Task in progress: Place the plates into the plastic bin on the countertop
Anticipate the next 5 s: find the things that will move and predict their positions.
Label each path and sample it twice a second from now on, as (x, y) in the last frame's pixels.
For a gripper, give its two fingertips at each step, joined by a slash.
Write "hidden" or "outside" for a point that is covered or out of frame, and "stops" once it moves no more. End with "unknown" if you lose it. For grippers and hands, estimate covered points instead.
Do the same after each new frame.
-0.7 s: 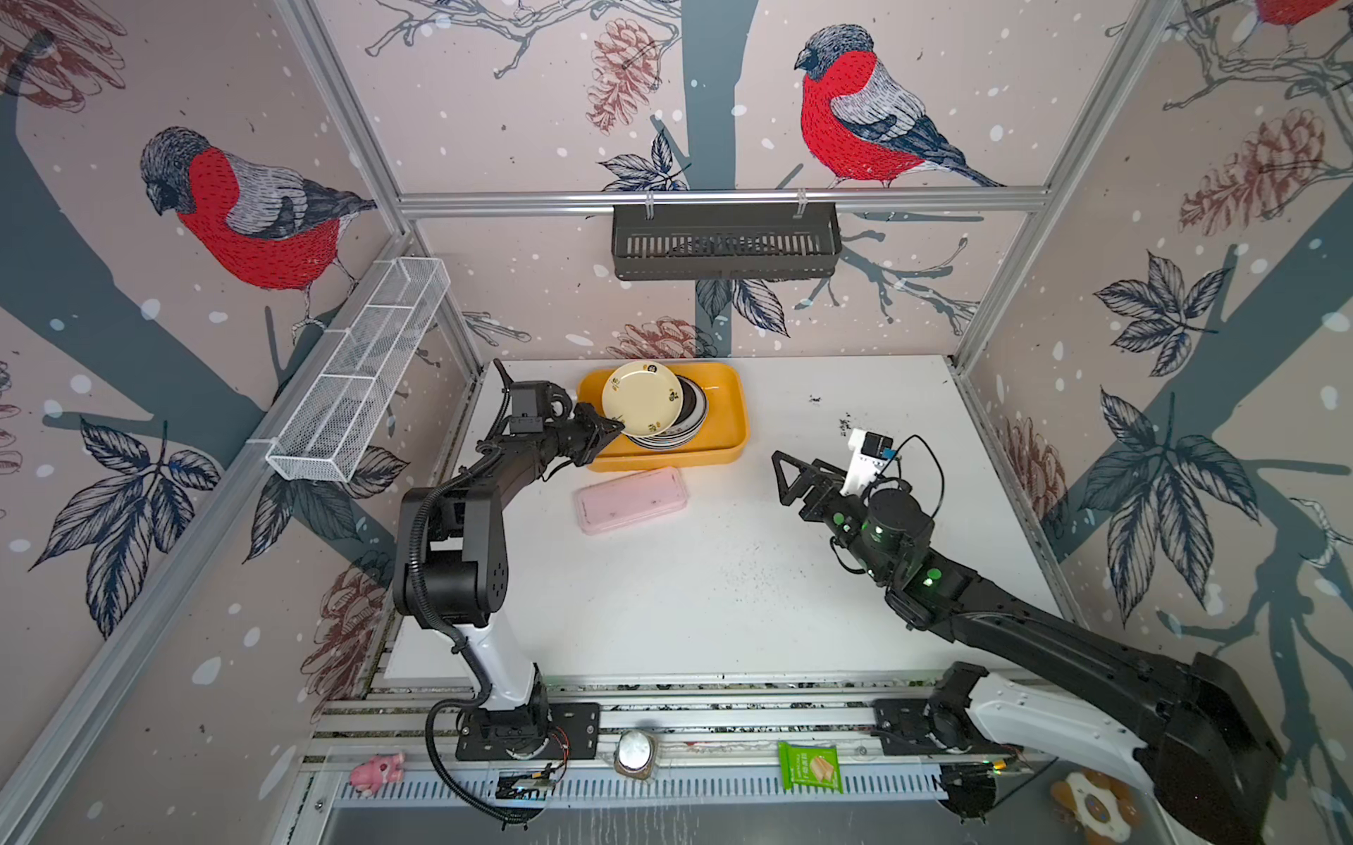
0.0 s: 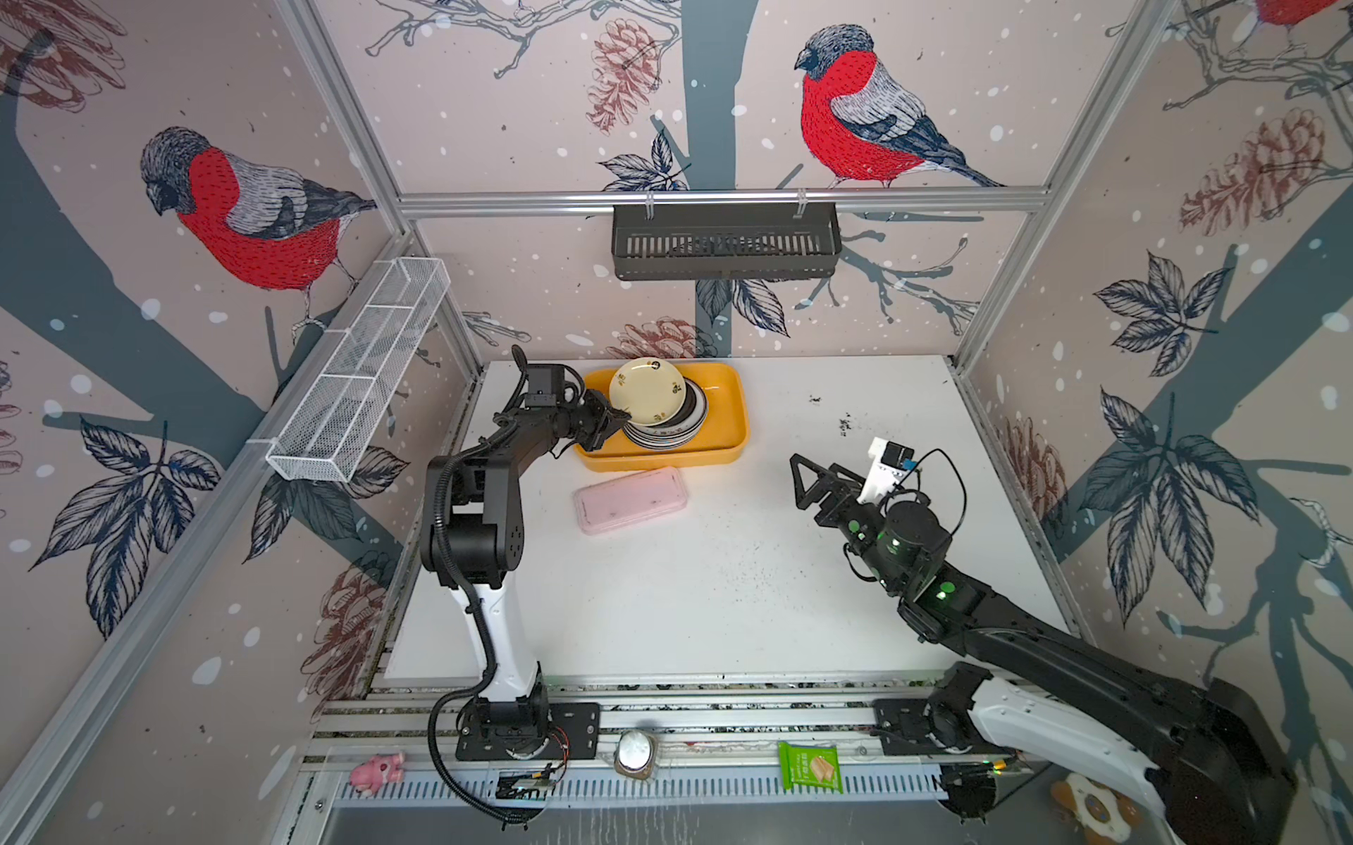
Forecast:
robot's left gripper: (629, 418)/(630, 416) (637, 419)/(637, 417) (640, 416)/(641, 414) (641, 415)/(641, 413) (643, 416)/(646, 410) (642, 421)/(650, 406) (636, 420)/(647, 400) (634, 422)/(651, 398) (628, 422)/(651, 398) (621, 429)/(653, 401) (596, 429)/(634, 411)
robot's right gripper: (794, 457)/(830, 466) (796, 456)/(833, 463) (778, 460)/(814, 462) (736, 449)/(768, 444) (711, 452)/(740, 444) (711, 452)/(739, 445) (711, 453)/(738, 446) (710, 453)/(738, 447) (711, 453)/(738, 447) (713, 447)/(741, 442) (751, 429)/(789, 429)

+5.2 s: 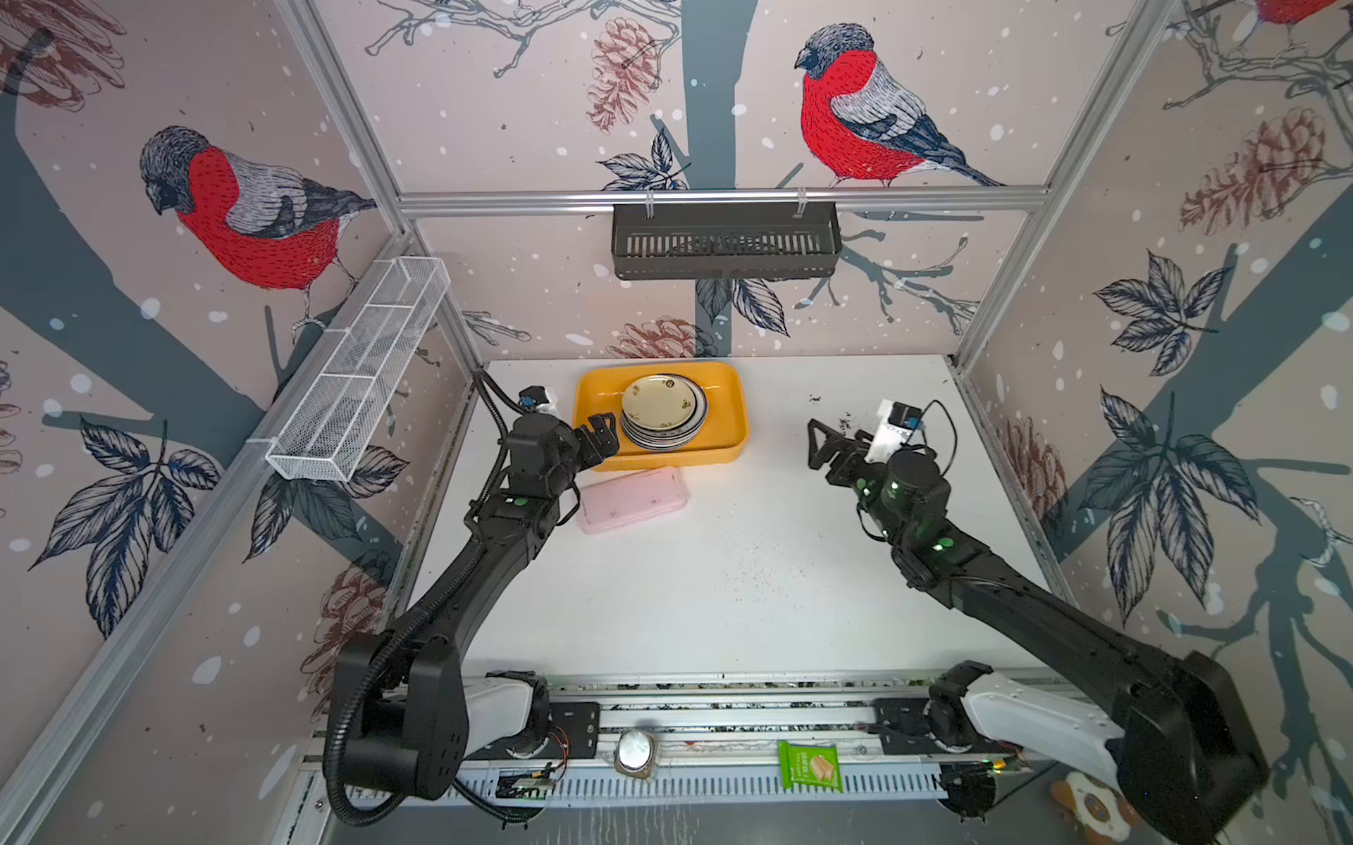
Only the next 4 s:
robot's left gripper: (571, 434)/(612, 417) (506, 478)/(556, 456) (493, 512)/(544, 490) (500, 498)/(552, 483) (508, 485)/(560, 474) stops
robot's right gripper: (810, 423)/(855, 433) (930, 462)/(981, 495) (946, 495)/(999, 528) (932, 477)/(987, 504) (917, 469)/(973, 489) stops

